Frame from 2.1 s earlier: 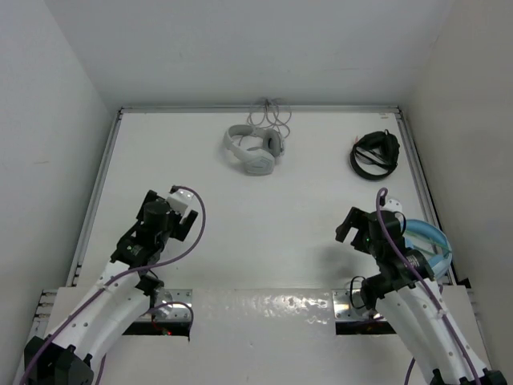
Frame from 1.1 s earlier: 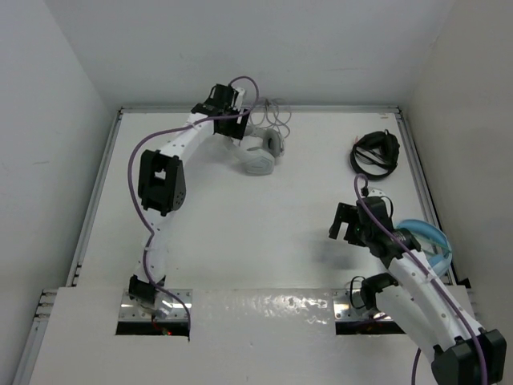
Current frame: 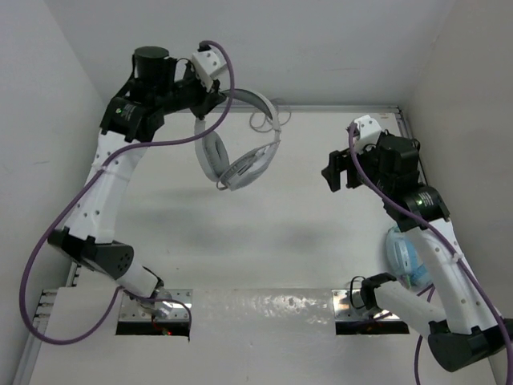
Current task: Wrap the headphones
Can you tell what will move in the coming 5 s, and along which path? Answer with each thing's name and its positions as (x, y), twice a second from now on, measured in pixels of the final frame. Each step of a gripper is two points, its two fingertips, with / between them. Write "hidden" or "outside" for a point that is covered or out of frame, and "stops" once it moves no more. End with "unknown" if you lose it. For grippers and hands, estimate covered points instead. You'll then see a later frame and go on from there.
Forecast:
white wired headphones: (237, 143) (253, 132) (259, 111) (259, 105) (245, 91) (227, 80) (225, 89) (224, 91) (222, 97) (213, 139) (207, 144)
robot's left gripper: (222, 95)/(223, 96) (232, 99)/(233, 99) (227, 87)/(229, 87) (222, 86)/(223, 86) (208, 83)/(209, 83) (193, 92)/(194, 91) (192, 115)/(193, 114) (199, 99)/(200, 98) (195, 82)/(196, 82) (188, 130)/(189, 130) (175, 129)/(176, 130)
robot's right gripper: (324, 169)/(348, 158) (301, 171)/(321, 156) (293, 167)/(313, 156) (280, 162)/(292, 159) (259, 166)/(259, 166) (207, 202)/(207, 202) (195, 211)/(195, 211) (234, 173)/(234, 173) (207, 199)/(207, 199) (187, 205)/(187, 205) (227, 185)/(227, 185)

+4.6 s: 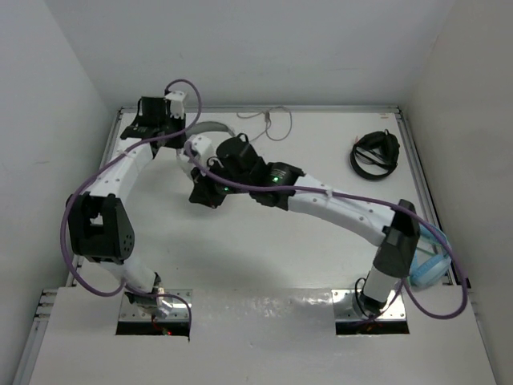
white wired headphones: (208, 149) (207, 143) (210, 134) (210, 140) (210, 146) (212, 150) (215, 156) (218, 164) (216, 167) (227, 165) (240, 149)
robot's left gripper: (182, 139)/(183, 139) (174, 129)/(175, 129) (173, 116)/(175, 116) (178, 127)/(180, 127) (176, 129)/(178, 129) (177, 134)/(179, 134) (183, 132)/(186, 132) (186, 136)/(196, 143) (187, 147)/(188, 148) (197, 163)/(199, 164) (216, 143)/(218, 143)
robot's right gripper: (191, 197)/(191, 197) (236, 187)/(236, 187) (258, 201)/(278, 187) (217, 127)/(250, 118) (220, 145)/(250, 141) (231, 152)/(258, 151) (242, 151)/(250, 151) (244, 161)/(252, 158) (240, 156)/(248, 152) (223, 128)/(251, 111) (287, 157)/(309, 146)

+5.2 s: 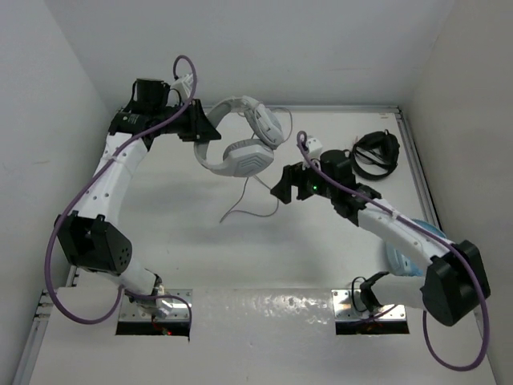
white wired headphones: (242, 139) (243, 125) (238, 80) (235, 65) (225, 59) (194, 71) (204, 119) (218, 154) (232, 162) (244, 145) (250, 102)
robot's left gripper: (217, 135)/(219, 135) (218, 124)/(219, 124) (211, 72)/(213, 72) (211, 69)/(212, 68) (197, 65)/(198, 64) (162, 89)/(164, 87) (157, 112)/(159, 112) (189, 121)/(191, 123) (214, 132)/(215, 134) (221, 121)/(223, 122) (221, 83)/(222, 84)
robot's right gripper: (272, 189)/(289, 181) (231, 161)/(248, 156) (232, 175)/(253, 168) (254, 179)/(259, 176) (252, 193)/(252, 193) (194, 238)/(194, 238) (208, 182)/(208, 182) (286, 114)/(286, 114) (315, 103)/(315, 103) (270, 132)/(278, 129) (228, 157)/(240, 154)

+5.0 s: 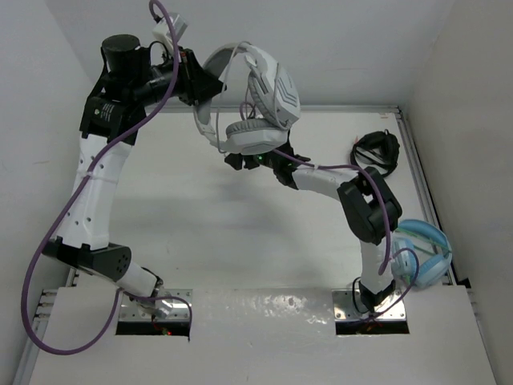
white wired headphones: (250, 100) (249, 75) (216, 78) (198, 92) (207, 130) (223, 152) (239, 154) (245, 143) (256, 114) (259, 97) (261, 87)
robot's left gripper: (221, 83)/(222, 84) (216, 64)/(217, 64) (167, 64)/(169, 63) (151, 85)/(153, 84) (171, 120)/(173, 120) (193, 123)/(194, 124) (216, 128)/(217, 129) (223, 110)/(225, 111) (228, 83)/(230, 84) (231, 70)/(232, 70) (232, 62)/(234, 63)
robot's right gripper: (228, 157)/(240, 154) (243, 160)/(243, 160) (207, 209)/(207, 209) (218, 217)/(218, 217) (218, 186)/(218, 186) (264, 122)/(264, 122) (280, 111)/(280, 111) (269, 127)/(282, 121) (261, 141)/(274, 141) (257, 136)/(269, 137) (247, 139)/(247, 139)

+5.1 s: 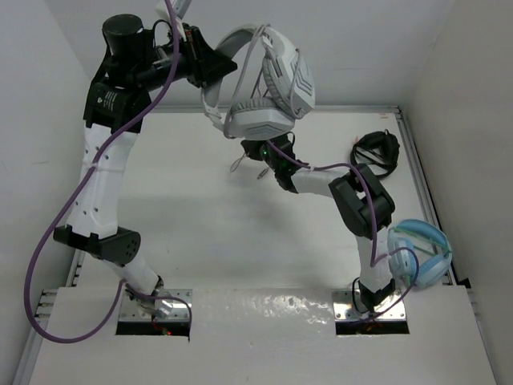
white wired headphones: (261, 85) (214, 52) (204, 70) (204, 132) (238, 156) (259, 162) (263, 159) (272, 141) (275, 123) (250, 77) (234, 89)
robot's left gripper: (230, 61)/(231, 62) (170, 50)/(172, 50) (153, 61)/(155, 61) (168, 114)/(170, 114) (214, 124)/(215, 125) (238, 125)/(239, 126) (240, 126)/(241, 127) (249, 104)/(250, 106) (252, 92)/(253, 93) (226, 62)/(228, 62) (193, 76)/(195, 76)
robot's right gripper: (245, 141)/(245, 141) (208, 204)/(208, 204) (205, 219)/(205, 219) (199, 184)/(199, 184) (279, 116)/(279, 116) (307, 121)/(307, 121) (295, 129)/(303, 126) (275, 134)/(285, 133) (275, 139)/(280, 140) (247, 173)/(247, 173) (216, 193)/(216, 193)

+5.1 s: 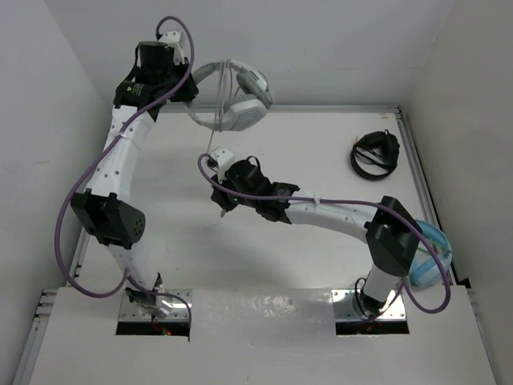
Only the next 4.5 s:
white wired headphones: (231, 96) (221, 126) (225, 150) (247, 163) (254, 168) (254, 170) (251, 168) (243, 152) (225, 140) (196, 141)
robot's left gripper: (190, 88)/(192, 88) (181, 116)/(183, 117) (191, 125)/(193, 126) (221, 139)/(222, 140) (228, 151)/(229, 152) (231, 142)/(232, 143) (230, 143)/(231, 144) (218, 141)/(220, 142) (184, 133)/(186, 133) (150, 149)/(152, 148)
robot's right gripper: (212, 197)/(212, 197) (248, 190)/(248, 190) (266, 157)/(266, 157) (282, 125)/(282, 125) (271, 130)/(272, 129) (291, 148)/(293, 147) (278, 167)/(297, 156) (281, 192)/(303, 179) (280, 218)/(300, 206) (281, 217)/(301, 207)

